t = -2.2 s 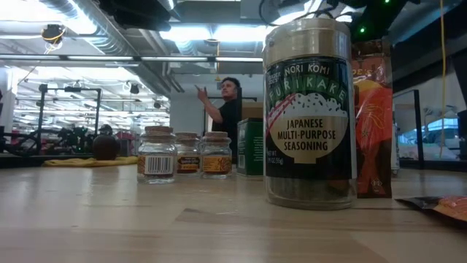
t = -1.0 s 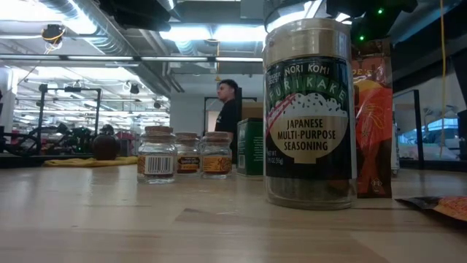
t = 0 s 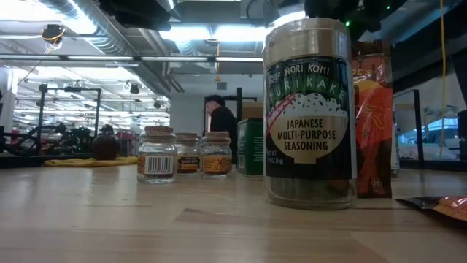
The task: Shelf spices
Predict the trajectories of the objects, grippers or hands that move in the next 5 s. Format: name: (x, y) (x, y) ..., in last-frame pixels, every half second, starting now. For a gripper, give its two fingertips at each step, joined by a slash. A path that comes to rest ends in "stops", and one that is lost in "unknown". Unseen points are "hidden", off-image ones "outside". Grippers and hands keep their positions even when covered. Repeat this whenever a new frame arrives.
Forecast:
robot's right gripper: (300, 78)/(300, 78) (311, 84)/(311, 84) (318, 85)/(318, 85) (314, 84)/(315, 84) (319, 82)/(319, 82) (312, 79)/(312, 79) (286, 28)/(286, 28) outside outside/(291, 24) outside/(323, 35) outside/(326, 29)

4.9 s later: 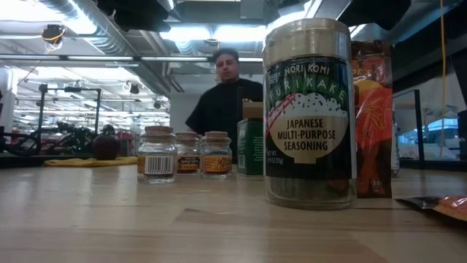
small corked glass spice jar: hidden hidden hidden hidden hidden (190, 154) (190, 154) (190, 154) (190, 154) (191, 146) (209, 100)
robot's left gripper: (170, 29)/(169, 20) (169, 32)/(168, 22) (186, 69)/(190, 66) (195, 111)/(198, 110) (199, 123)/(201, 119) (195, 140)/(195, 137) (194, 147)/(195, 147) (198, 145)/(198, 144) (197, 147)/(197, 146) (198, 147)/(197, 147) (213, 99)/(214, 95)
robot's right gripper: outside/(330, 30) (289, 21)/(298, 30) (282, 28)/(295, 31) (284, 32)/(296, 34) (285, 34)/(297, 35) (285, 35)/(297, 36) (285, 35)/(297, 36) (286, 36)/(297, 36) (287, 38)/(297, 39) (287, 39)/(297, 39) (286, 25)/(294, 31)

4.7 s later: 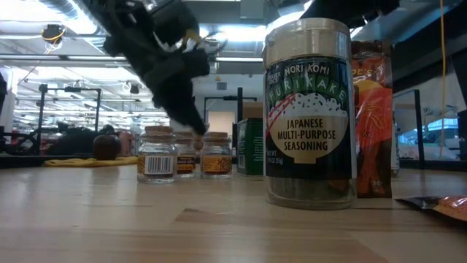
small corked glass spice jar: (193, 140) (220, 74) (241, 58) (256, 74) (249, 96) (251, 102) (256, 103) stops
robot's left gripper: (204, 132)/(204, 131) (223, 70)/(223, 65) (238, 48)/(242, 45) (252, 65)/(256, 63) (243, 86)/(248, 85) (241, 91)/(246, 89) (239, 91)/(245, 90) (236, 67)/(241, 65) (201, 20)/(204, 14) (167, 42)/(167, 34) (164, 42)/(165, 35)
robot's right gripper: (287, 34)/(297, 36) (286, 25)/(294, 31) (285, 24)/(294, 30) (285, 24)/(294, 31) (285, 24)/(293, 31) (285, 23)/(293, 31) (285, 23)/(293, 31) (285, 23)/(293, 31) (277, 8)/(288, 20) (251, 8)/(266, 15) (245, 63)/(258, 68)

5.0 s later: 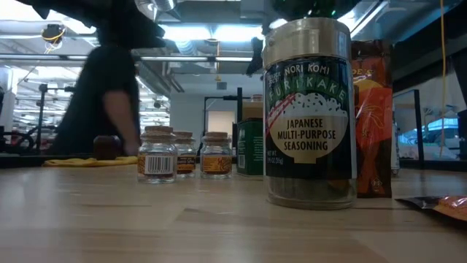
small corked glass spice jar: (257, 103) (257, 103) (257, 103) (257, 103) (254, 102) (253, 102) (252, 102) (249, 102) (246, 102) stops
robot's right gripper: (245, 63)/(258, 68) (244, 80)/(258, 84) (244, 92)/(254, 94) (244, 90)/(253, 93) (240, 87)/(249, 90) (238, 85)/(248, 89) (237, 85)/(247, 89) (233, 88)/(243, 92) (231, 84)/(244, 89) (234, 71)/(246, 77) (238, 42)/(250, 48)

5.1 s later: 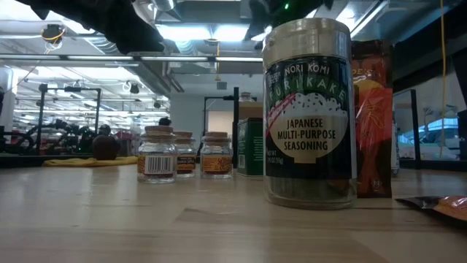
corked jar with orange label: (217, 156) (217, 156) (217, 156) (217, 155) (219, 155) (218, 155) (222, 131) (234, 64) (254, 75) (249, 94) (248, 95)
green spice tin: (255, 148) (255, 148) (255, 148) (258, 148) (263, 148) stops
robot's left gripper: (163, 46)/(163, 40) (161, 42)/(161, 35) (160, 38)/(159, 30) (159, 42)/(158, 34) stops
robot's right gripper: (239, 33)/(251, 40) outside/(244, 4) (262, 5)/(260, 26) (203, 74)/(207, 81) (209, 137)/(213, 136) (211, 138)/(213, 136) (212, 112)/(214, 113) (229, 33)/(234, 37) (250, 58)/(257, 59) (242, 78)/(248, 80) (241, 79)/(248, 80)

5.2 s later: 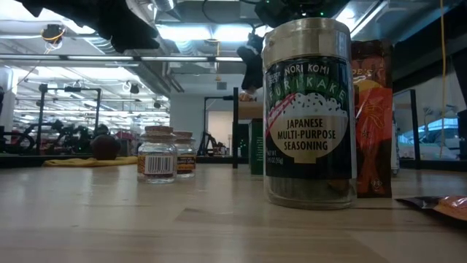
robot's right gripper: (240, 78)/(247, 79) (238, 75)/(249, 77) (254, 82)/(263, 82) (244, 92)/(251, 92) (241, 93)/(248, 92) (244, 84)/(251, 83) (232, 44)/(237, 51) (186, 34)/(193, 52) (168, 91)/(176, 96) (175, 141)/(182, 139) (175, 141)/(180, 140)

